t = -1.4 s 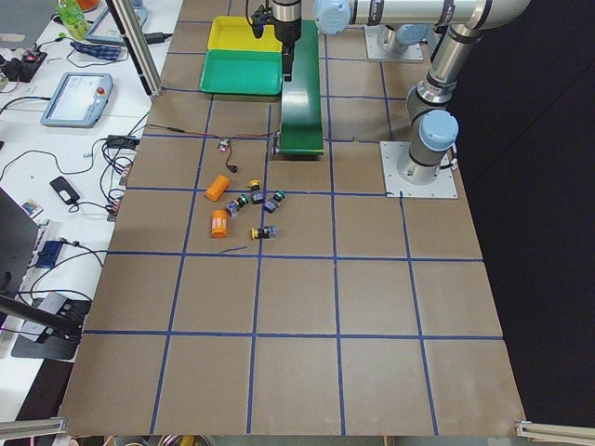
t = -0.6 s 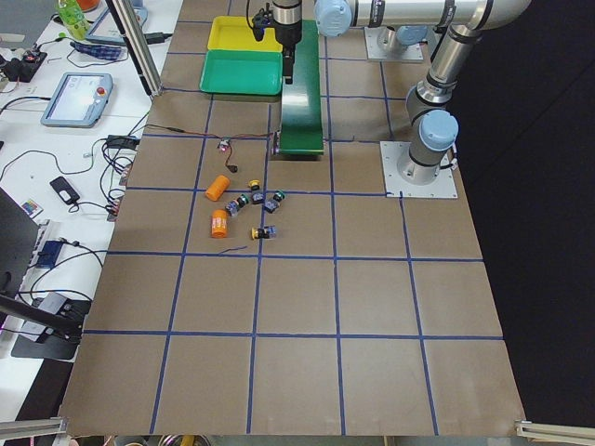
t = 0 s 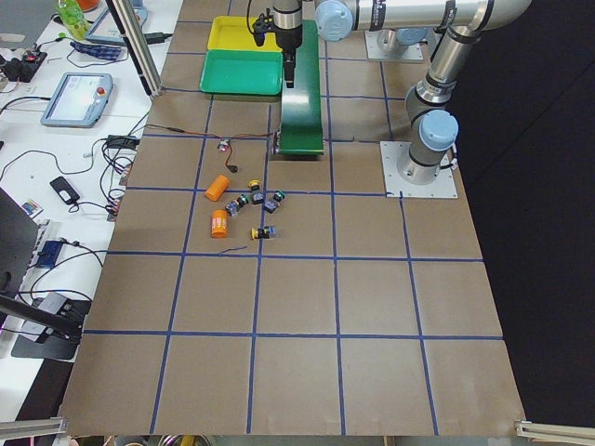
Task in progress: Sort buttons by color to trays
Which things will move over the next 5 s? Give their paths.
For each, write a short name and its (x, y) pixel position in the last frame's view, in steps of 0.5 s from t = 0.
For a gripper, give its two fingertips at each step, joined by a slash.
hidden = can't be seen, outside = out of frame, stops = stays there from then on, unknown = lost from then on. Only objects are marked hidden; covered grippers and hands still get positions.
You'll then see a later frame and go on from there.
robot's left gripper: (290, 88)/(291, 70) (289, 90)/(290, 71) (287, 94)/(288, 76) (261, 130)/(266, 110) (229, 163)/(239, 144) (219, 183)/(230, 164) (216, 188)/(228, 170) (210, 190)/(223, 172) (209, 194)/(223, 177) stops

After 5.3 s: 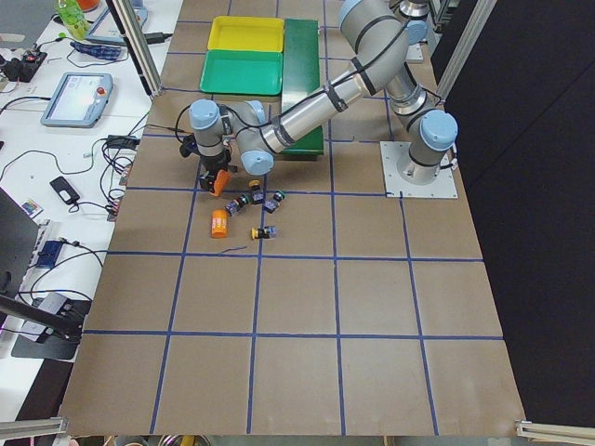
plain orange cylinder: (218, 183) (251, 157) (284, 131) (303, 119) (303, 127) (303, 128) (303, 127) (302, 126) hidden hidden (302, 116)
robot's left gripper: (213, 194)/(225, 177) (236, 158)/(243, 138) (290, 127)/(289, 108) (304, 130)/(303, 113) (302, 138)/(303, 121) (303, 139)/(303, 122) (300, 137)/(301, 118) (280, 135)/(280, 114) (253, 173)/(253, 151) (225, 205)/(228, 182) (215, 222)/(219, 199)

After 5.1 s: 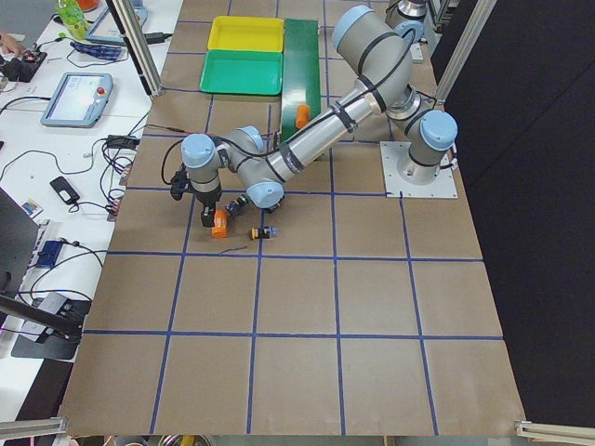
plain orange cylinder: (302, 116) (302, 113) (302, 111) (302, 108) (302, 105) hidden hidden hidden hidden (303, 87) (303, 85)
orange cylinder with white print: (219, 224) (219, 224) (219, 224) (219, 224) (219, 224) (236, 187) (253, 151) (268, 130) (281, 130) (295, 130) hidden
robot's left gripper: (213, 224)/(217, 201) (211, 229)/(215, 206) (212, 231)/(216, 208) (214, 233)/(218, 210) (218, 236)/(221, 213) (216, 230)/(219, 209) (234, 167)/(237, 147) (283, 133)/(283, 114) (300, 136)/(299, 119) (300, 138)/(300, 120) (297, 133)/(297, 114)

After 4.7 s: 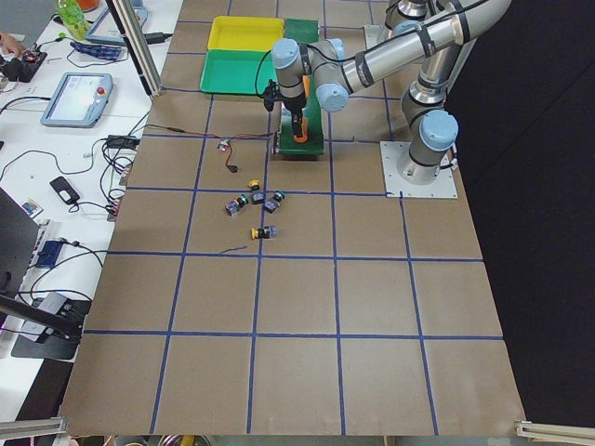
plain orange cylinder: (303, 87) (303, 84) (303, 81) (303, 78) (303, 75) (302, 72) (302, 69) (302, 66) hidden hidden hidden
orange cylinder with white print: (300, 130) hidden hidden hidden hidden (300, 110) hidden hidden hidden hidden hidden
yellow push button: (263, 232) (263, 232) (263, 232) (263, 232) (263, 232) (263, 232) (259, 207) (257, 168) (276, 151) (296, 134) hidden
robot's left gripper: (300, 137)/(300, 119) (290, 128)/(291, 108) (270, 173)/(271, 151) (263, 221)/(264, 197) (264, 236)/(265, 212) (273, 243)/(273, 221) (268, 232)/(269, 223) (264, 176)/(265, 168) (292, 132)/(292, 124) (311, 132)/(311, 125) (309, 134)/(308, 121)

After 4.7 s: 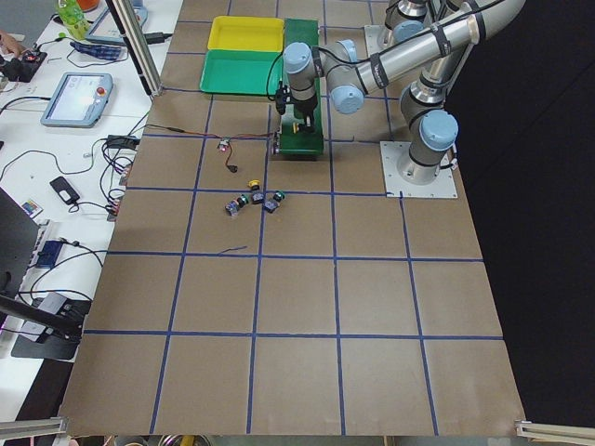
plain orange cylinder: hidden hidden hidden (302, 51) (302, 48) (302, 45) (302, 43) (302, 40) (302, 37) (302, 34) (302, 32)
yellow push button: (304, 127) hidden hidden hidden hidden (304, 114) hidden hidden hidden (305, 102) hidden
green push button: (237, 204) (237, 204) (237, 204) (237, 204) (237, 204) (237, 204) (239, 189) (242, 170) (267, 148) (293, 134) (297, 135)
robot's left gripper: (312, 133)/(311, 126) (299, 132)/(298, 113) (269, 145)/(267, 124) (245, 183)/(243, 161) (231, 202)/(228, 179) (236, 217)/(232, 195) (234, 213)/(233, 204) (229, 192)/(230, 185) (261, 145)/(262, 138) (294, 139)/(295, 132) (296, 140)/(297, 133)
robot's right gripper: outside outside outside outside outside outside outside outside outside outside (286, 2)/outside

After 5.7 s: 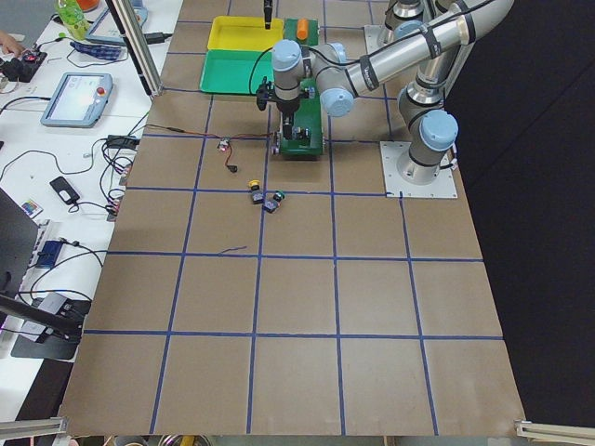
plain orange cylinder: (302, 29) (302, 26) (302, 23) (302, 21) (302, 18) (303, 16) (305, 14) (309, 15) (312, 19) stops
orange cylinder with white print: hidden hidden (301, 55) (301, 53) (301, 50) (301, 47) (301, 44) (301, 42) (301, 39) (301, 37) (301, 34)
yellow push button: (304, 93) (304, 90) (304, 86) (304, 83) (304, 80) (304, 76) (304, 73) (304, 72) hidden hidden hidden
green push button: (299, 133) (299, 129) hidden hidden (299, 116) (299, 113) (299, 110) (299, 107) (299, 103) (299, 100) hidden
yellow push button: (256, 192) (256, 192) (256, 192) (256, 192) (256, 192) (256, 192) (256, 192) (260, 183) (268, 161) (278, 142) (292, 137)
robot's left gripper: (287, 138)/(288, 118) (273, 144)/(276, 123) (265, 178)/(276, 157) (260, 191)/(276, 172) (254, 197)/(272, 181) (250, 199)/(269, 184) (248, 201)/(267, 188) (249, 192)/(259, 184) (256, 170)/(262, 160) (284, 146)/(283, 136) (304, 139)/(301, 130)
robot's right gripper: (269, 32)/(270, 19) (288, 36)/(287, 24) (295, 21)/(294, 9) (293, 20)/(292, 8) (293, 26)/(293, 14) (297, 31)/(298, 19) (300, 37)/(301, 25) (302, 41)/(302, 29) stops

